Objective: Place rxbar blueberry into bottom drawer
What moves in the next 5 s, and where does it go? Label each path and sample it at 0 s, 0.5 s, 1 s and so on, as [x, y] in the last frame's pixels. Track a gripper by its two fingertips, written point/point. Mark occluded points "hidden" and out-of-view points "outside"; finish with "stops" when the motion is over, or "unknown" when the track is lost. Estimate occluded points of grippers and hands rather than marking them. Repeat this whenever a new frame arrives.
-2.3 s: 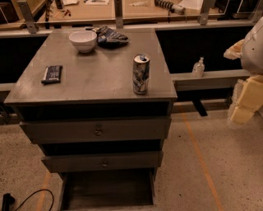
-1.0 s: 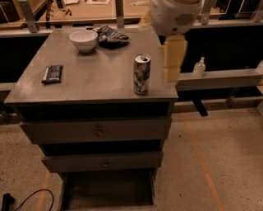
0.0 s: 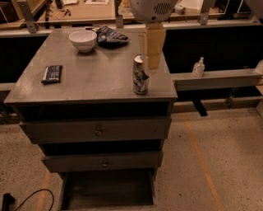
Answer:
robot gripper with yellow fingers: [120, 13]/[150, 73] [95, 21]/[131, 67] [72, 35]/[111, 68] [66, 34]/[106, 67] [53, 38]/[99, 64] [36, 43]/[90, 60] [29, 46]/[86, 56] [29, 50]/[85, 57] [25, 58]/[81, 61] [29, 66]/[76, 66] [32, 70]/[70, 69]

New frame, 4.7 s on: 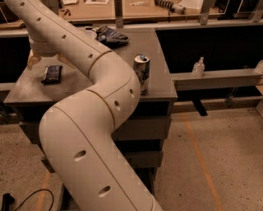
dark blue rxbar blueberry bar: [52, 75] [50, 75] [48, 75] [46, 74] [40, 70] [33, 71] [27, 78] [25, 80] [15, 82] [11, 96] [12, 122]
robot gripper with yellow fingers: [30, 69]/[74, 68] [33, 70]/[68, 70] [37, 72]/[61, 72] [38, 71]/[57, 71] [33, 67]/[53, 69] [26, 67]/[47, 72] [20, 74]/[41, 81] [18, 75]/[40, 83] [9, 76]/[31, 87] [9, 85]/[27, 105] [20, 106]/[28, 134]

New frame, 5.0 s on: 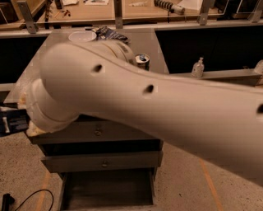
dark blue rxbar blueberry bar: [12, 122] [40, 123] [76, 129] [117, 136] [131, 143] [129, 145] [122, 152] [123, 160] [125, 163] [124, 168] [124, 174]
robot gripper with yellow fingers: [20, 106]/[28, 134] [45, 111]/[48, 137] [79, 119]/[78, 142] [119, 128]/[114, 148] [134, 138]/[129, 154] [132, 140]/[127, 156] [125, 146]/[121, 161] [127, 155]/[123, 169] [128, 158]/[124, 172] [127, 163]/[123, 177] [127, 169]/[123, 182]

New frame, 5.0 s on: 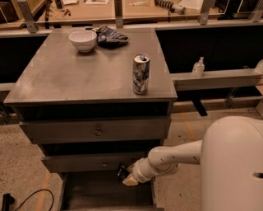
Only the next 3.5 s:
dark blue rxbar blueberry bar: [124, 174] [124, 176] [125, 179] [126, 183] [131, 190] stops
robot gripper with yellow fingers: [127, 169]/[123, 182] [128, 172]/[123, 185] [128, 175]/[125, 187] [129, 176]/[126, 187] [130, 178]/[129, 184] [133, 179]/[131, 184] [138, 179]/[137, 184] [141, 178]/[140, 183]

